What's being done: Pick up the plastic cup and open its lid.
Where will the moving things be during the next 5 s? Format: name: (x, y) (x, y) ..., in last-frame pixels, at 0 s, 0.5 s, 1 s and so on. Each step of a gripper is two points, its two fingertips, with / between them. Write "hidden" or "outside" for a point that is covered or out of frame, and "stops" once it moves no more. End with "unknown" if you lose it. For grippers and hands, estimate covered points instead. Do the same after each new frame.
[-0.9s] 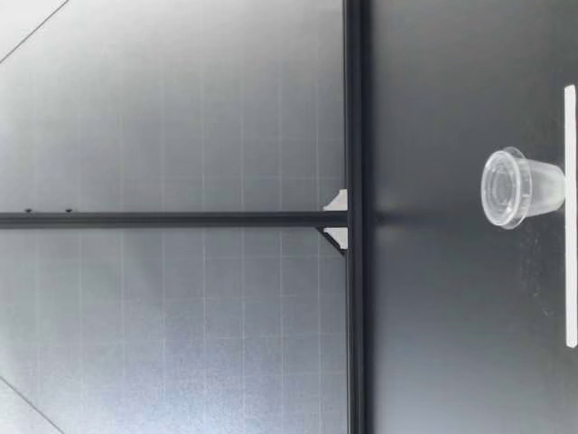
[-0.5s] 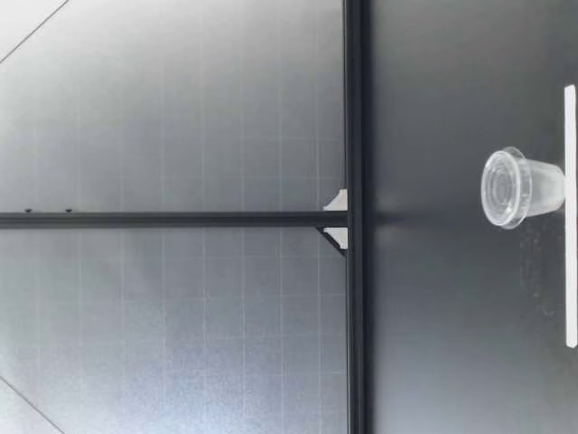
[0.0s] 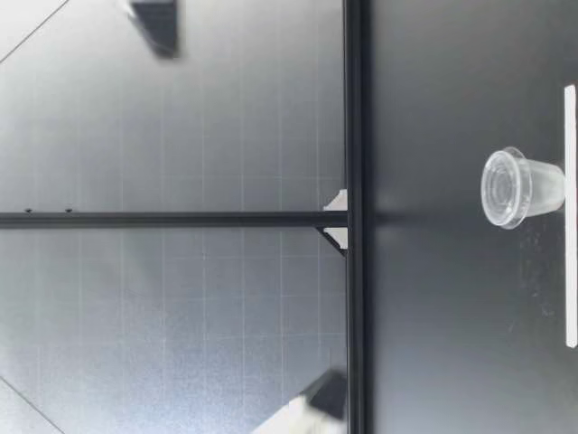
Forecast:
translucent plastic cup: (530, 188) (530, 188) (530, 188) (530, 188) (525, 193) (525, 198) (527, 200) (451, 203) (317, 209) (231, 217) (226, 222)
clear round plastic lid: (506, 187) (506, 187) (506, 187) (506, 187) (517, 179) (522, 181) (523, 185) (443, 188) (302, 199) (211, 212) (206, 216)
left gripper: (169, 58)/(163, 54) (260, 98)/(253, 97) (352, 139)/(343, 140) (443, 179)/(433, 184) (496, 163)/(485, 169) (527, 164)/(515, 170) (532, 170)/(520, 176) (274, 123)/(266, 123) (117, 94)/(108, 93) (178, 123)/(148, 126) (253, 174)/(194, 177)
right gripper: (340, 373)/(332, 370) (408, 323)/(389, 323) (475, 273)/(445, 276) (543, 223)/(501, 229) (558, 207)/(510, 217) (568, 192)/(514, 204) (570, 184)/(517, 198) (487, 181)/(454, 191) (336, 183)/(334, 189) (235, 189)/(253, 193) (228, 193)/(248, 197)

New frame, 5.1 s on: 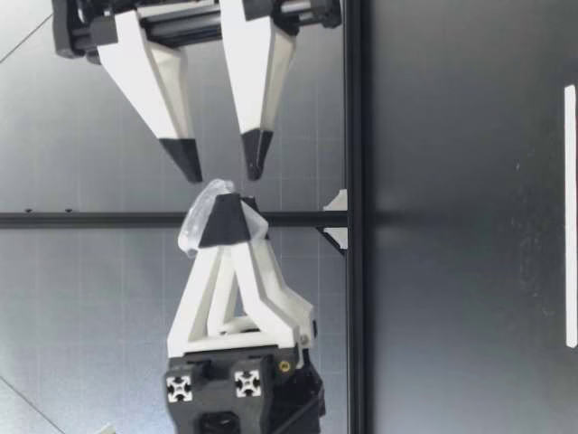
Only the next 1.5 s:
translucent plastic cup: (226, 222) (243, 220) (244, 242) (227, 268)
clear round plastic lid: (206, 216) (298, 203) (433, 182) (499, 173)
left gripper: (255, 179)/(196, 182) (184, 151)/(129, 148) (175, 142)/(143, 139) (194, 142)/(185, 143)
right gripper: (228, 193)/(248, 197) (250, 192)/(268, 196) (258, 215)/(264, 217) (243, 240)/(243, 243)

